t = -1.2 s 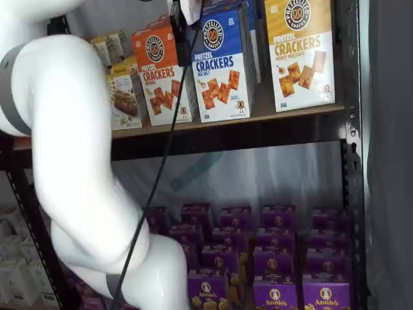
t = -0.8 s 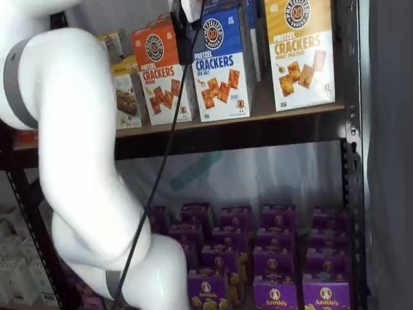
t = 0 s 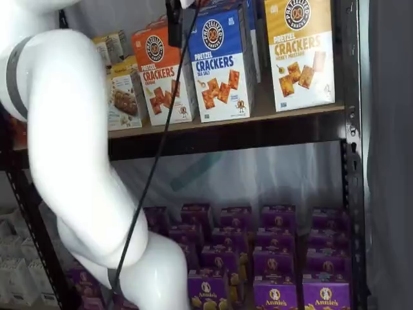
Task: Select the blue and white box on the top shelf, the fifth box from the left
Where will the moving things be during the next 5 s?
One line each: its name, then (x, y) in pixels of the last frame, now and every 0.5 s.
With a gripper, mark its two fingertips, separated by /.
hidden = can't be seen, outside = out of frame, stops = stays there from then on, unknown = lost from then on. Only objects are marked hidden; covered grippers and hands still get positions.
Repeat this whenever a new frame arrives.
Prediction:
black two-finger gripper: (175, 46)/(185, 36) (178, 36)/(187, 27) (184, 30)/(192, 22) (190, 28)/(197, 20) (195, 27)/(202, 19) (199, 28)/(206, 20) (201, 30)/(207, 23) (201, 34)/(208, 26) (201, 37)/(208, 29) (202, 40)/(208, 32) (203, 42)/(208, 34)

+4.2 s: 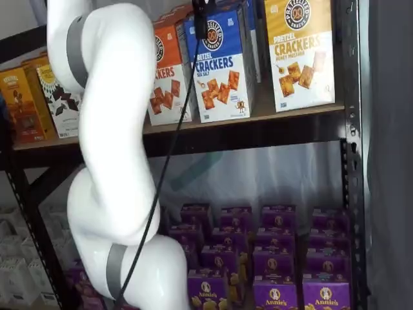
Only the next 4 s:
blue and white pretzel crackers box: (221, 63) (221, 64) (220, 64) (220, 64) (220, 64) (220, 64) (216, 67) (211, 73) (208, 76)
black two-finger gripper: (201, 39)/(208, 30) (202, 41)/(208, 33) (203, 43)/(208, 35) (204, 44)/(208, 37) (204, 44)/(208, 37) (204, 43)/(208, 36) (200, 46)/(205, 39) (194, 51)/(199, 44) (190, 54)/(196, 46)

